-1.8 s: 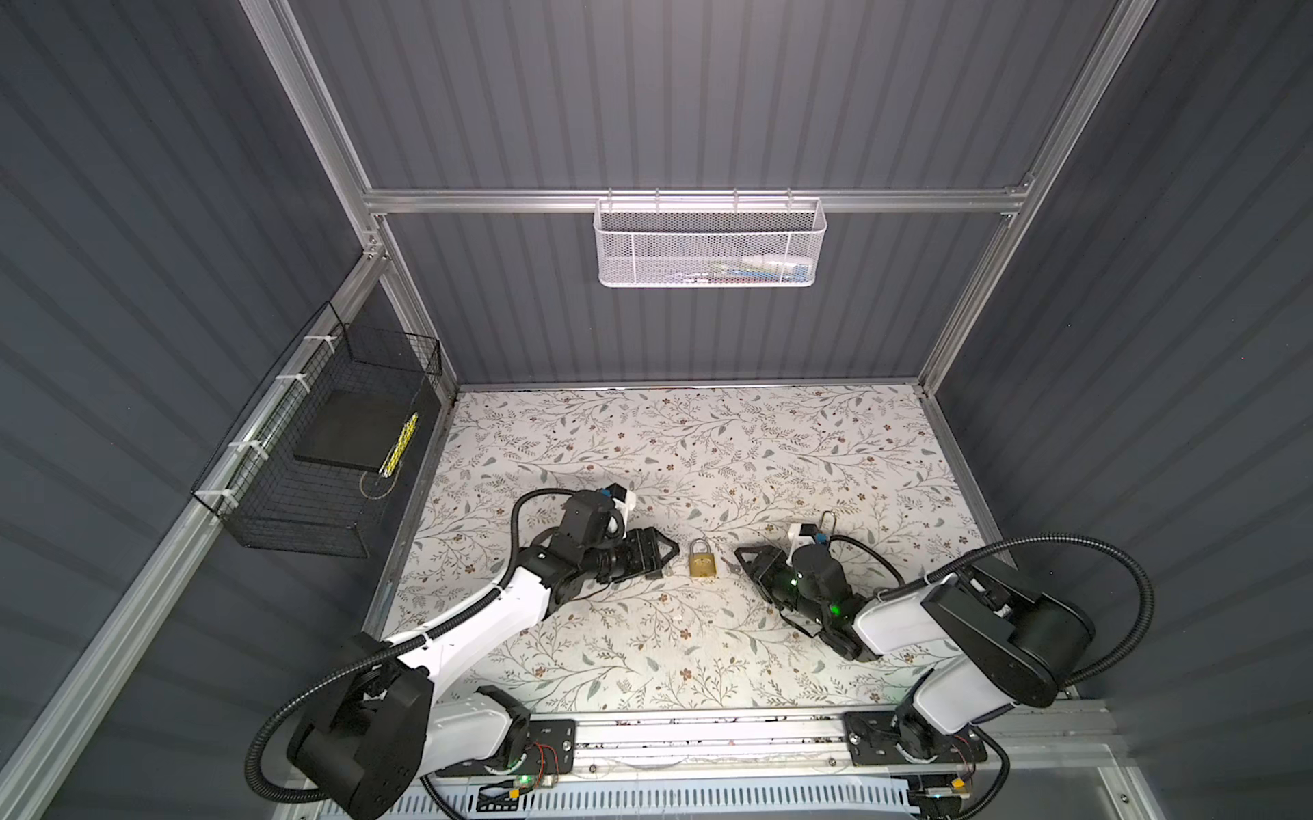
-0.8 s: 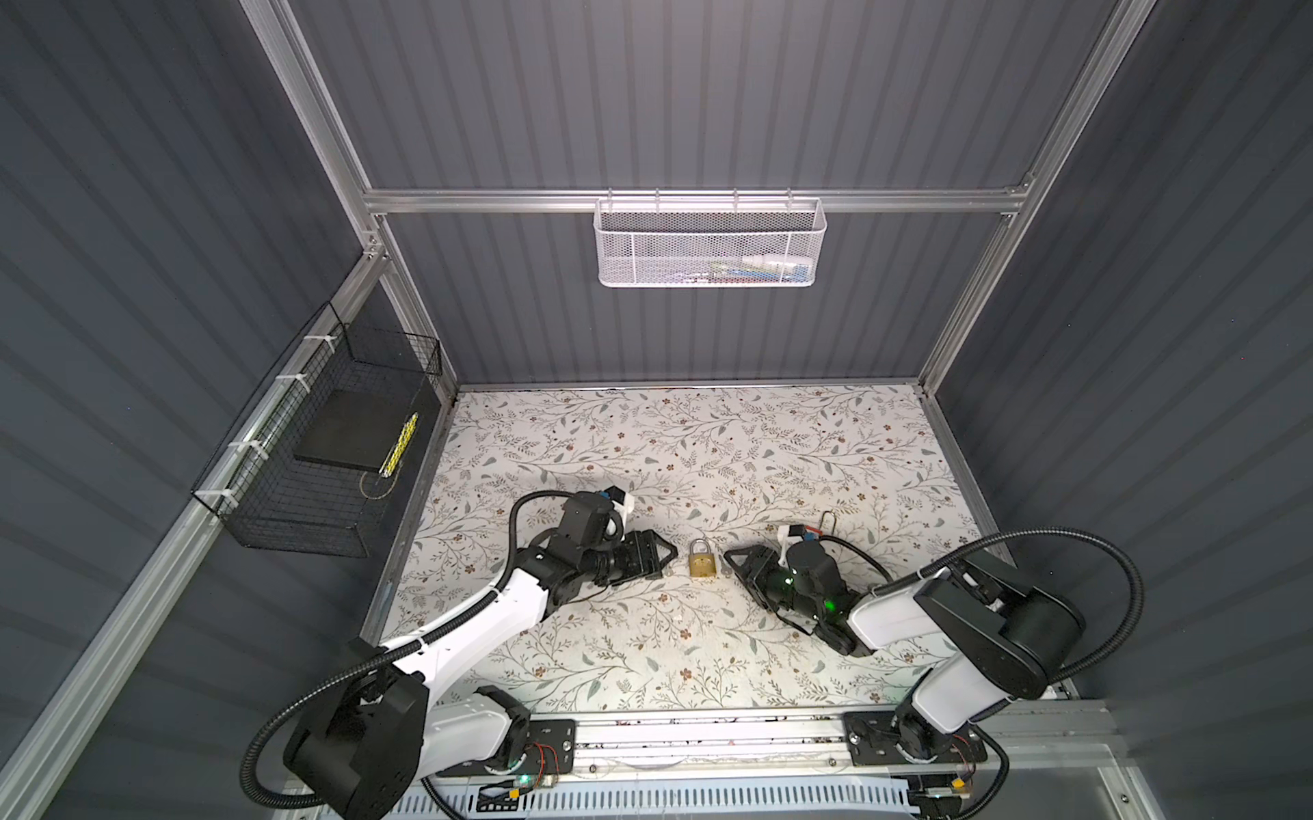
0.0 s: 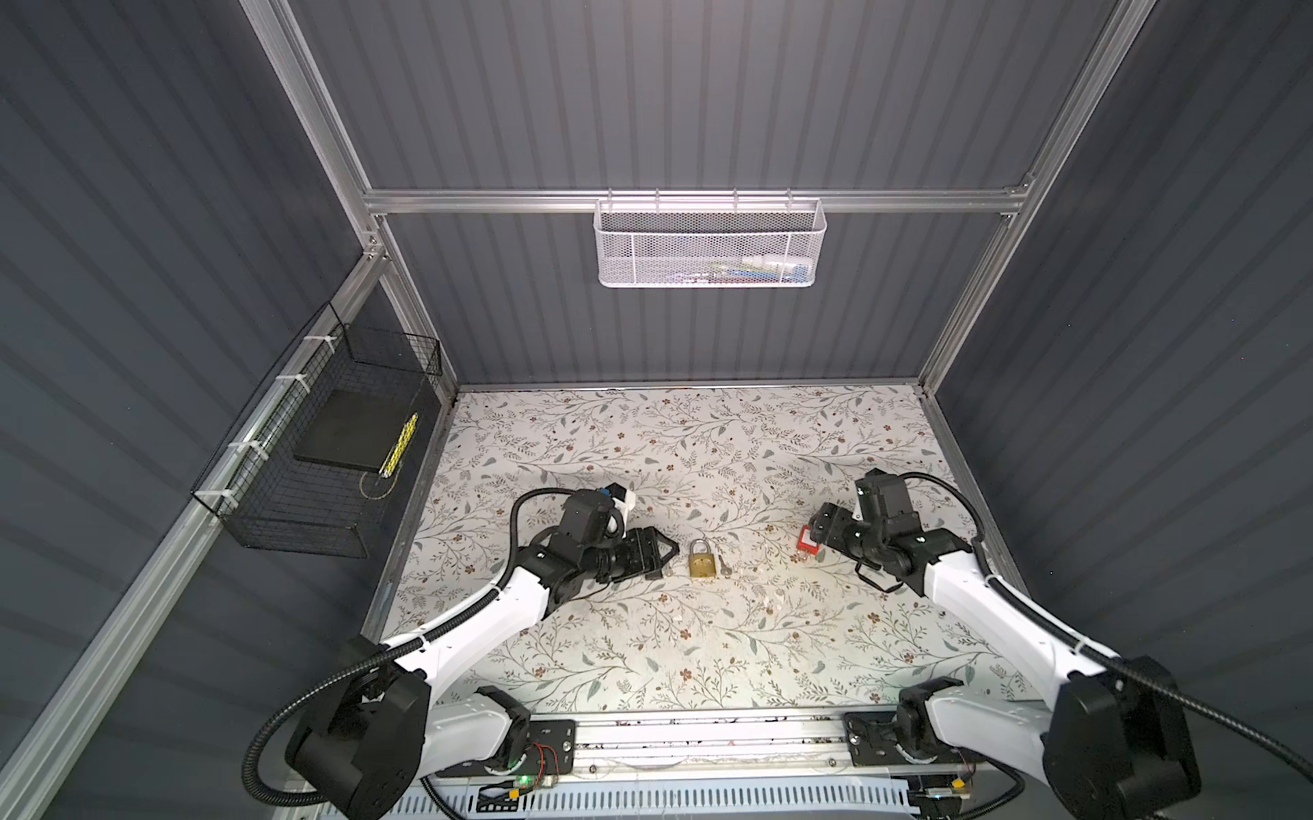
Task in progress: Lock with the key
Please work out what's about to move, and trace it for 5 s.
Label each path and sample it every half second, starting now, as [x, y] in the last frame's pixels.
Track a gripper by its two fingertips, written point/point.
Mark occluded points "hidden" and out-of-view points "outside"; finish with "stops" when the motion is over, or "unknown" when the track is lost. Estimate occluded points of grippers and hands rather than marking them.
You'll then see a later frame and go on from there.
red padlock: [814, 535] [817, 539] [814, 542] [796, 538] [754, 545] [715, 565] [702, 569] [698, 562] [691, 540] [687, 521] [685, 510]
shiny key for red padlock: [798, 558] [802, 560] [806, 560] [806, 562] hidden hidden hidden hidden [710, 562] [712, 539] [712, 529]
robot's left gripper: [652, 557]/[677, 548] [652, 557]/[678, 548] [652, 556]/[678, 547] [653, 557]/[678, 547] [667, 554]/[688, 542] [685, 562]/[704, 551] [697, 565]/[709, 559] [702, 559]/[708, 556] [689, 531]/[694, 529] [686, 516]/[689, 513] [686, 503]/[687, 501]
robot's right gripper: [811, 522]/[849, 539] [796, 536]/[832, 549] [795, 538]/[826, 544] [793, 544]/[814, 545] [744, 555]/[761, 549] [709, 577]/[723, 567] [697, 580]/[711, 568] [695, 579]/[712, 564] [700, 568]/[729, 545] [713, 547]/[726, 540] [701, 526]/[703, 528]

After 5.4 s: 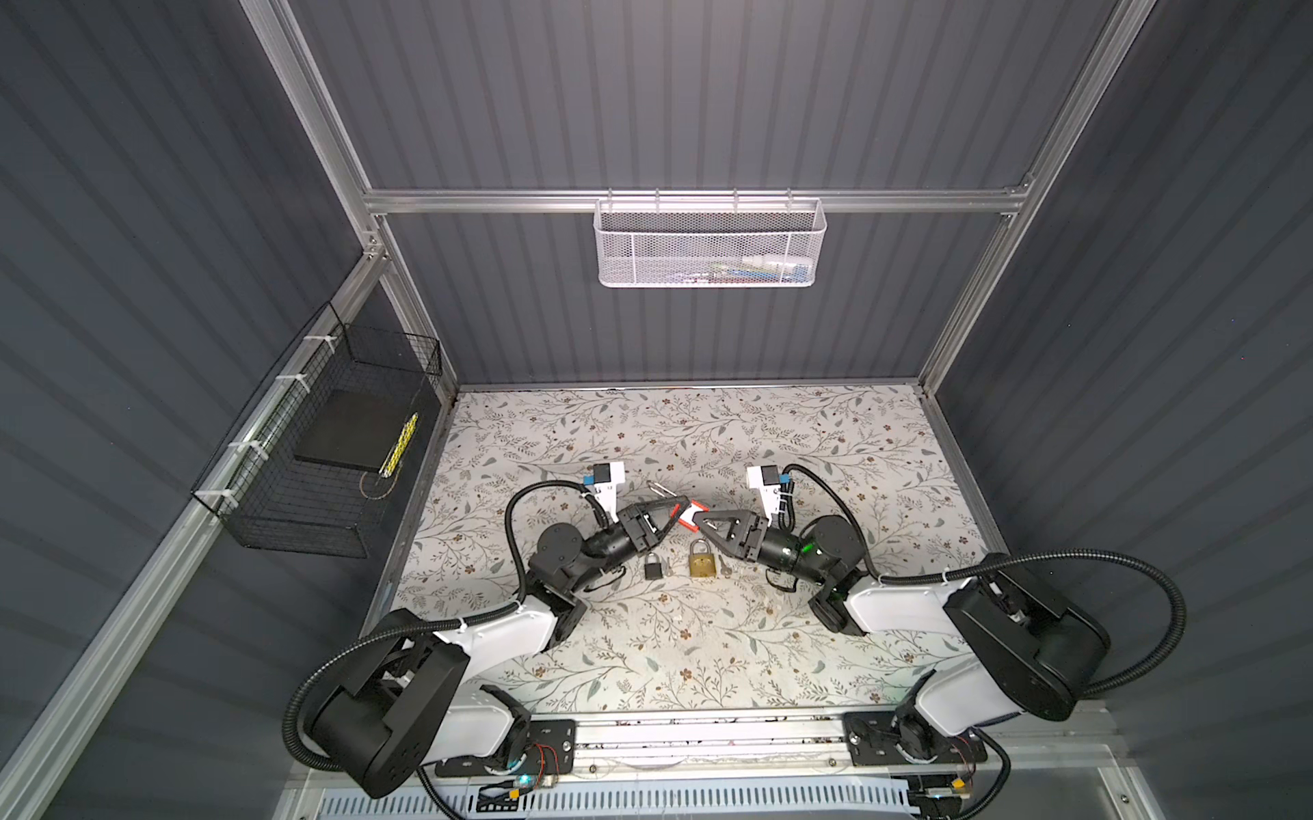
robot's left gripper: [686, 502]/[687, 500] [685, 501]/[686, 500] [678, 502]/[683, 497] [668, 503]/[676, 495] [668, 505]/[677, 496] [668, 502]/[672, 498] [668, 501]/[669, 501] [664, 496]/[664, 495] [659, 489]/[660, 488] [666, 497]/[667, 496] [665, 508]/[670, 500]
robot's right gripper: [693, 518]/[692, 520] [690, 517]/[689, 518] [690, 518]/[689, 519] [695, 525]/[693, 526] [701, 540]/[700, 540] [704, 538]/[703, 539] [708, 541]/[707, 541] [698, 533]/[697, 534] [691, 525]/[690, 526] stops

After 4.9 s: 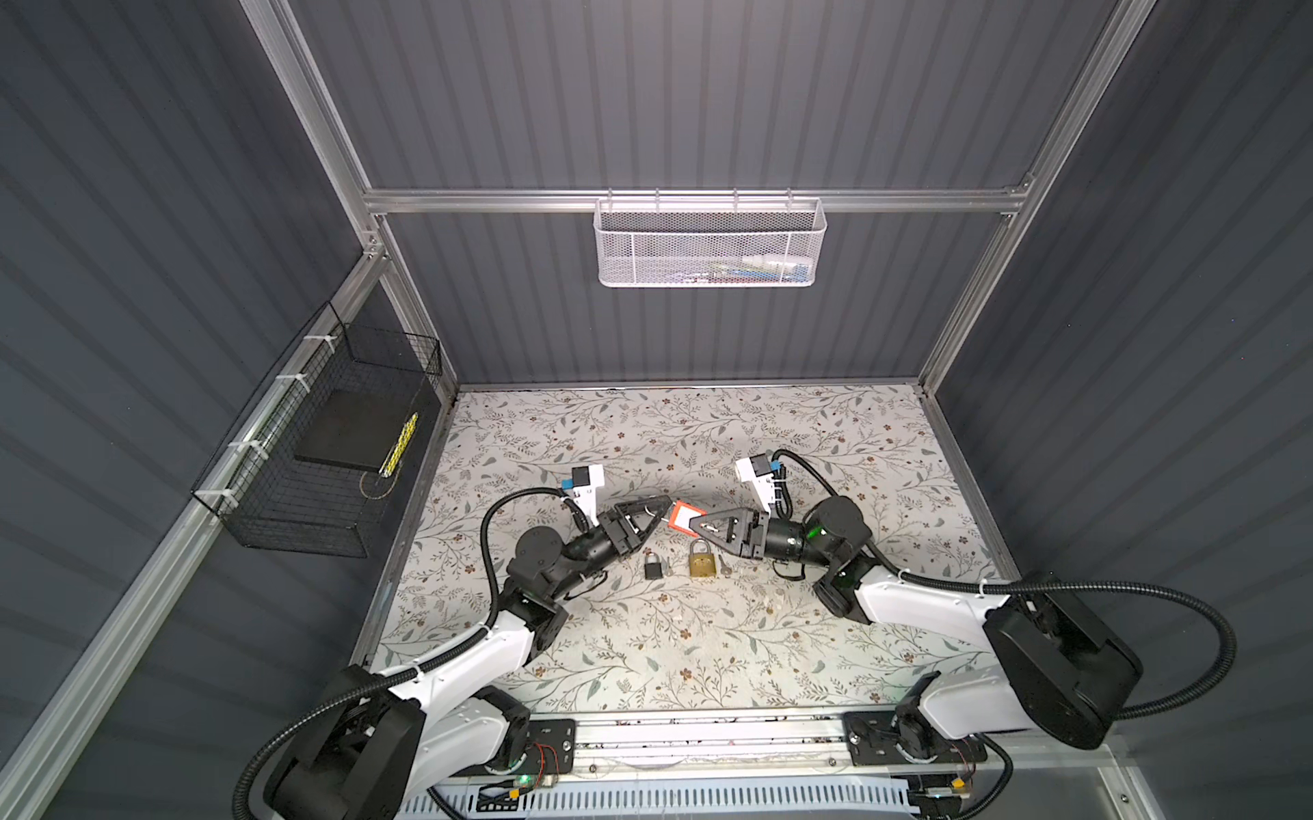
robot's right gripper: [690, 524]/[689, 524] [690, 526]/[689, 526] [685, 530]/[685, 531] [678, 529]/[678, 530] [678, 528]/[678, 530] [685, 530]/[683, 532] [704, 525]/[703, 529] [700, 533]/[702, 537] [699, 539]/[708, 537] [714, 546]/[729, 537] [703, 533]/[718, 524]

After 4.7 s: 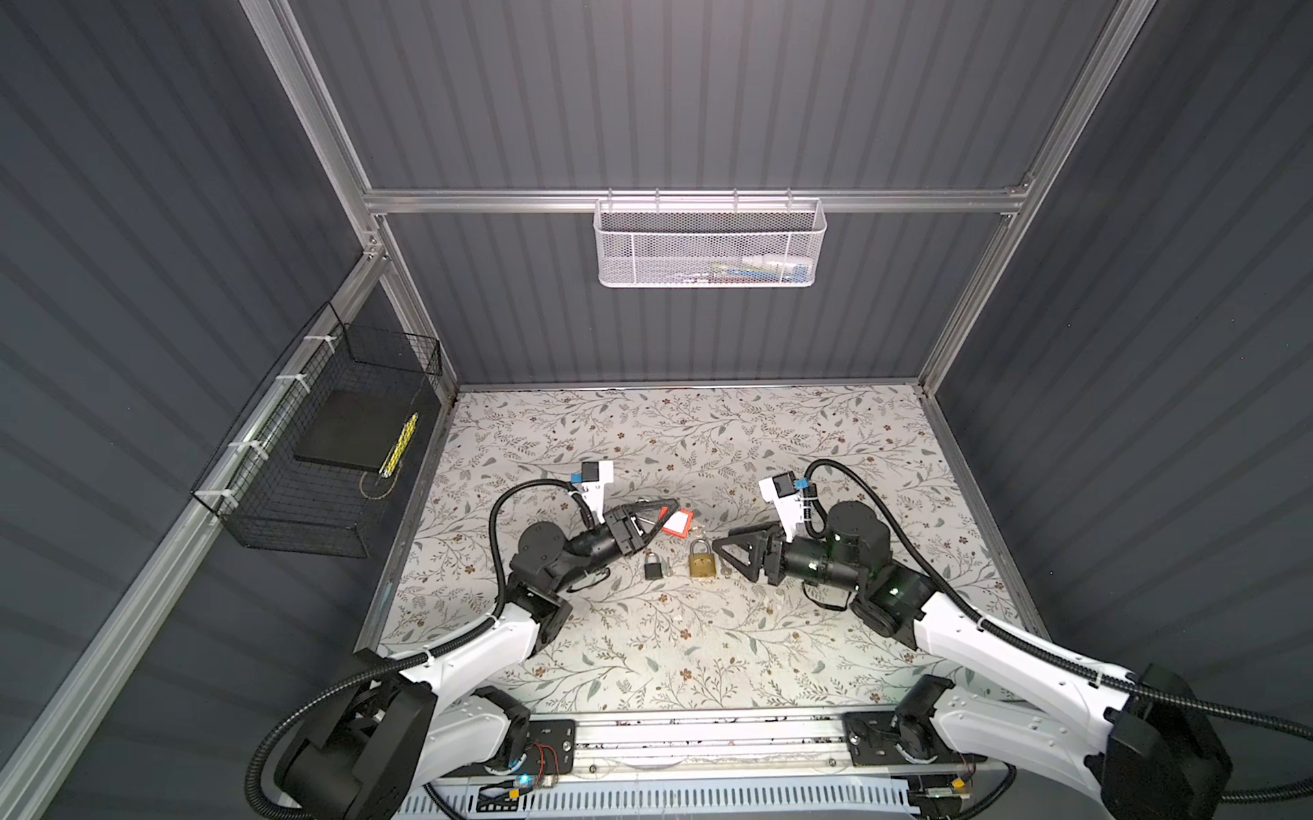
robot's right gripper: [714, 544]/[728, 535] [700, 534]/[715, 526] [702, 535]/[720, 524] [722, 532]/[732, 523] [712, 523]/[716, 520] [704, 522]/[705, 521] [699, 522]/[699, 521] [700, 519]/[700, 519] [705, 523]/[705, 523] stops

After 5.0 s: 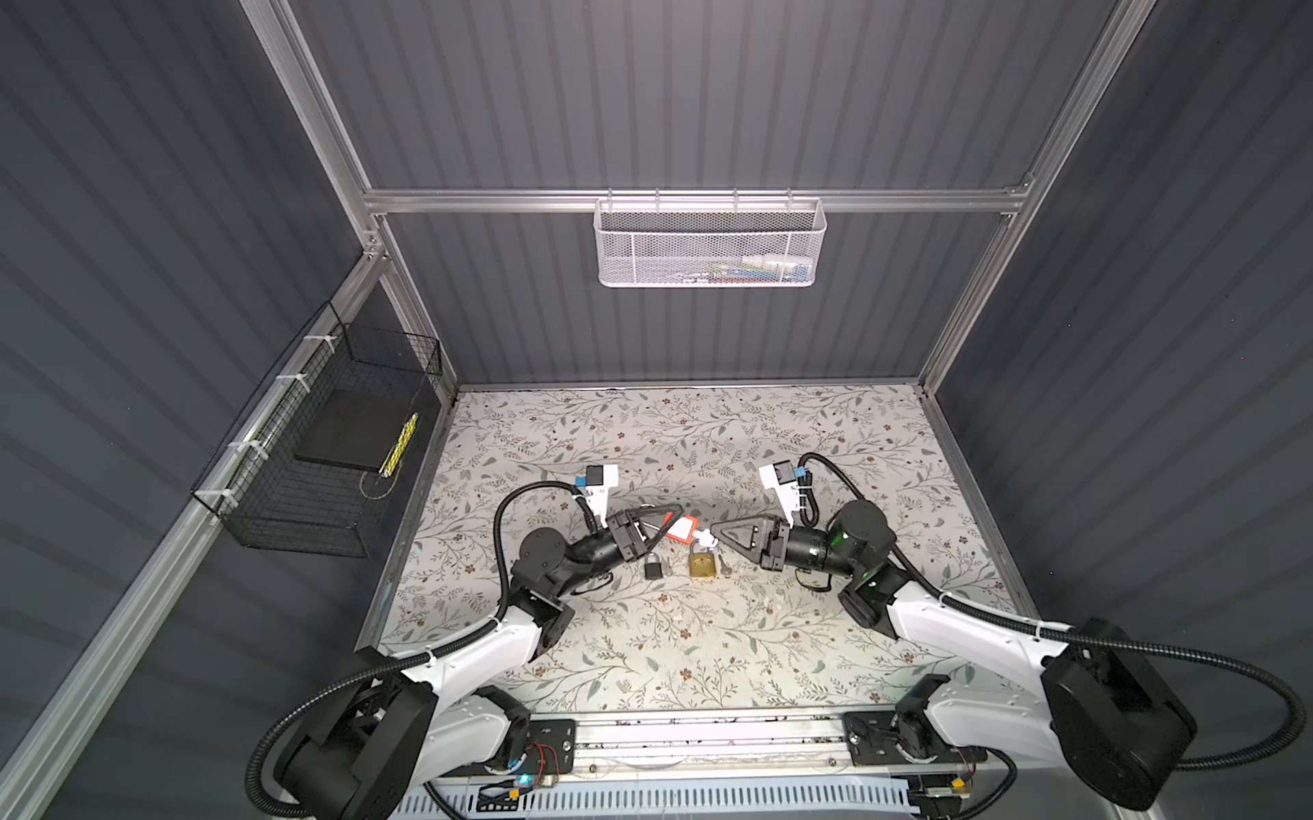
red padlock: [675, 525] [669, 519] [680, 525] [718, 547] [747, 558] stops
shiny key for red padlock: [706, 537] [711, 539] [740, 536] [790, 521] [805, 516] [810, 515] [810, 515] [810, 515] [810, 519] [810, 539] [788, 558]
robot's left gripper: [678, 508]/[678, 507] [672, 502]/[673, 501] [678, 505]/[682, 503] [723, 535]/[729, 533] [758, 545]/[766, 544] [755, 560]/[763, 559] [748, 556]/[768, 556] [748, 543]/[771, 543] [747, 539]/[773, 539] [740, 524]/[768, 524] [709, 513]/[739, 512]
robot's right gripper: [712, 530]/[712, 530] [724, 536]/[724, 535] [751, 533]/[752, 533] [795, 517]/[796, 517] [812, 514]/[813, 514] [817, 514]/[817, 515] [815, 515]/[816, 516] [816, 516]/[817, 516] [817, 521]/[817, 521] [818, 541]/[819, 542] [796, 560]/[797, 560]

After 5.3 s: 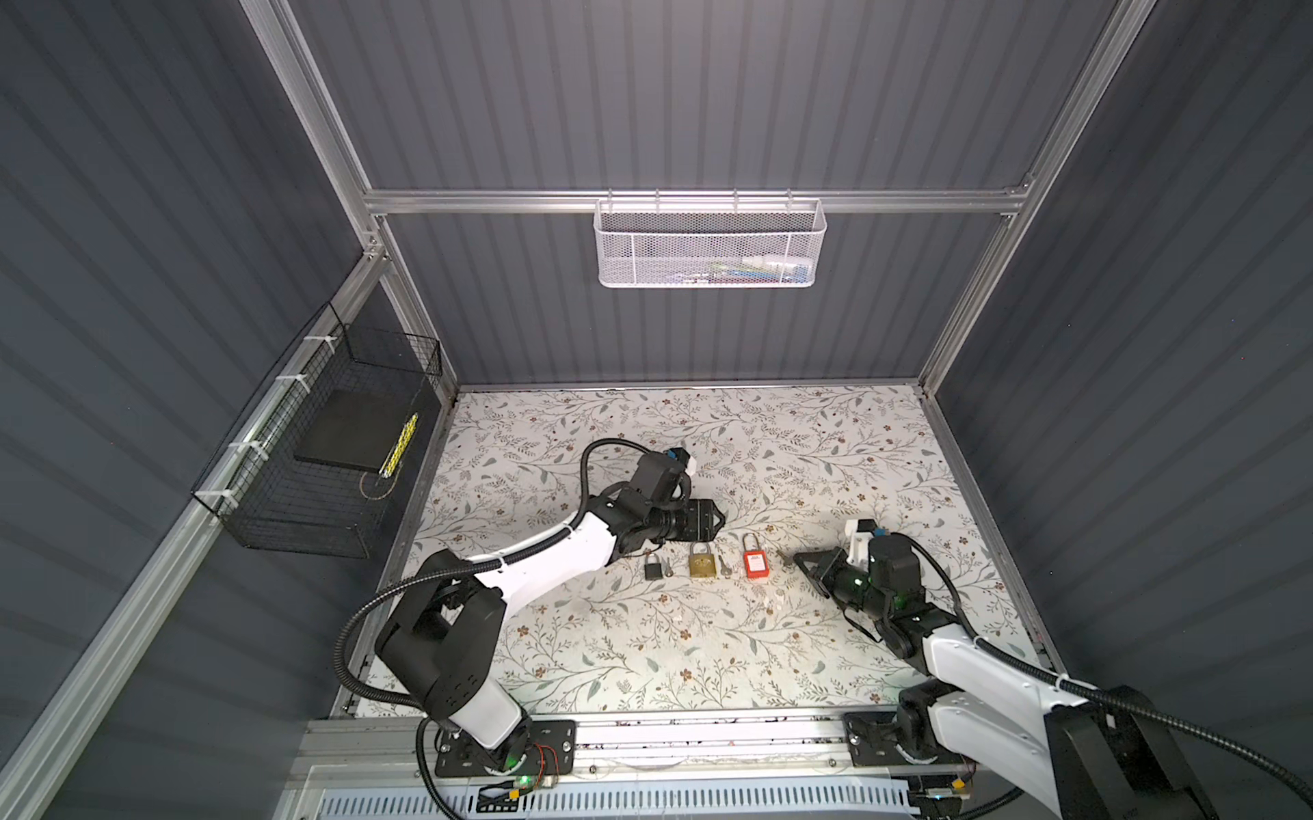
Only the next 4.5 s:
robot's left gripper: [693, 520]/[724, 520] [684, 532]/[715, 532] [684, 537]/[715, 537] [683, 536]/[715, 536] [628, 503]/[679, 502] [549, 493]/[605, 502] [512, 510]/[563, 508] [515, 513]/[565, 512] [507, 499]/[555, 495] [507, 502]/[556, 498]
robot's right gripper: [796, 557]/[797, 557] [790, 559]/[790, 560] [787, 557]/[788, 558] [787, 547]/[798, 564] [814, 501]/[852, 513] [871, 504]/[926, 519] [868, 505]/[922, 517] [871, 495]/[923, 506] [862, 479]/[913, 487] [861, 482]/[911, 491]

